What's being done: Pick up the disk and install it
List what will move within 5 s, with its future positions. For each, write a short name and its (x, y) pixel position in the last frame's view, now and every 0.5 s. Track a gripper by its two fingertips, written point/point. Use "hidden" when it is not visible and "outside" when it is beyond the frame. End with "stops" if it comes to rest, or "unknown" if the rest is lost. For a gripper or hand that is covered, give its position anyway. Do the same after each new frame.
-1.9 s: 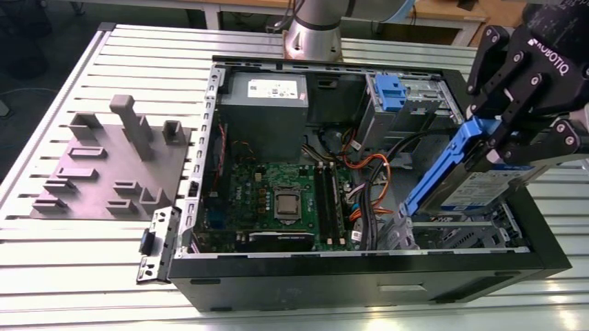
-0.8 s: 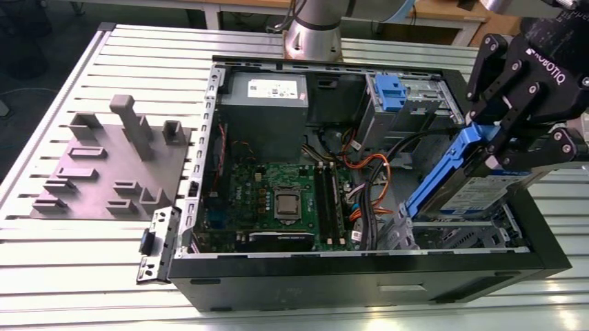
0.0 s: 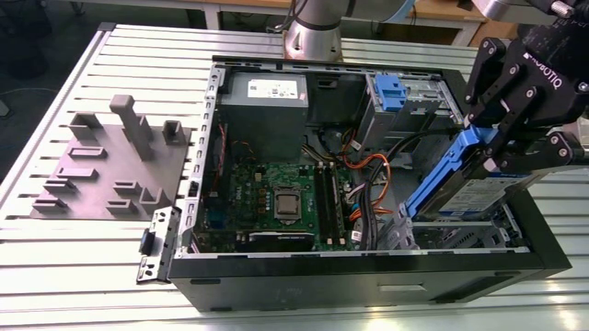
hard disk in blue caddy: (474, 177) (474, 177) (463, 189) (448, 207) (432, 228) (429, 232) stops
gripper: (463, 151)/(473, 172) (463, 151)/(473, 173) (463, 151)/(473, 173) (459, 152)/(471, 180) (455, 158)/(466, 185) (451, 163)/(462, 190) (448, 171)/(456, 191) (447, 185)/(448, 187) (444, 190)/(444, 190) (440, 194)/(440, 194) (437, 198)/(437, 198)

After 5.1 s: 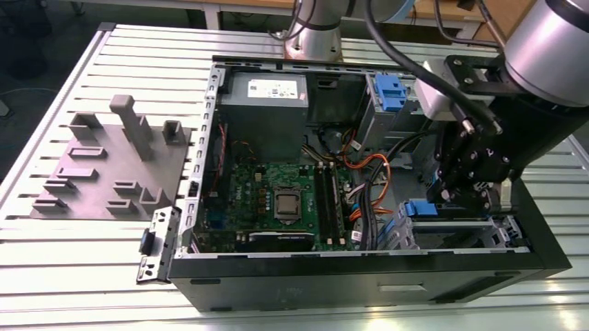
gripper: (436, 199)/(436, 199) (434, 201)/(434, 201) (434, 201)/(434, 201) (434, 201)/(434, 202) (434, 201)/(434, 202) (433, 201)/(434, 202) (433, 201)/(434, 202) (433, 201)/(434, 202) (440, 201)/(440, 202) (451, 201)/(451, 202) (461, 201)/(461, 202)

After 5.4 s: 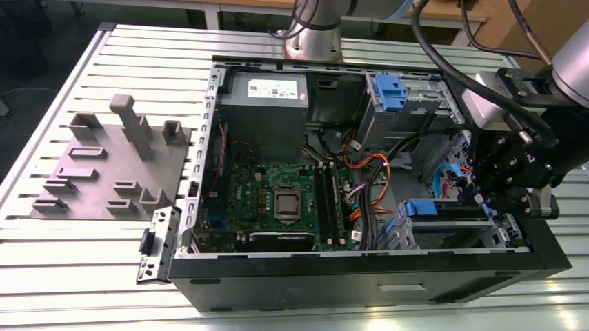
gripper: (470, 201)/(471, 202) (480, 201)/(480, 202) (484, 200)/(484, 201) (486, 196)/(486, 196) (484, 187)/(485, 188) (482, 180)/(482, 180) (481, 174)/(481, 175) (480, 172)/(480, 173) (480, 172)/(480, 173) (475, 168)/(478, 172) (476, 165)/(481, 174)

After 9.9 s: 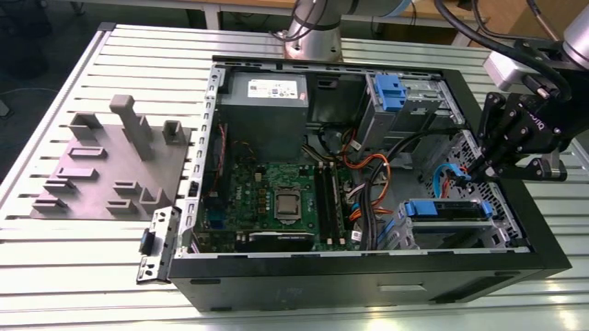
gripper: (476, 174)/(478, 178) (475, 174)/(477, 178) (475, 174)/(477, 178) (475, 174)/(477, 178) (475, 174)/(477, 178) (474, 175)/(477, 179) (476, 179)/(478, 183) (476, 181)/(478, 185) (477, 182)/(479, 186) (476, 184)/(478, 188) (476, 188)/(478, 192)

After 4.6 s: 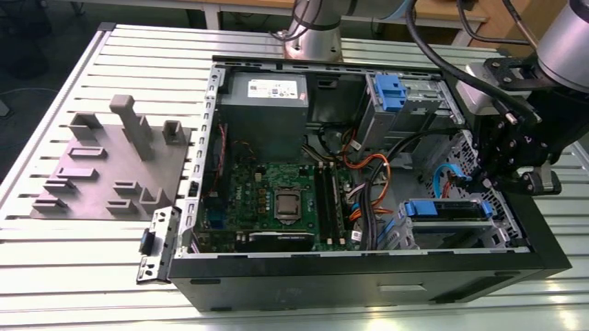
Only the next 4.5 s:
gripper: (476, 185)/(478, 189) (475, 188)/(478, 193) (475, 192)/(478, 196) (475, 192)/(477, 196) (475, 192)/(477, 197) (473, 193)/(475, 198) (471, 194)/(473, 199) (469, 195)/(471, 199) stops

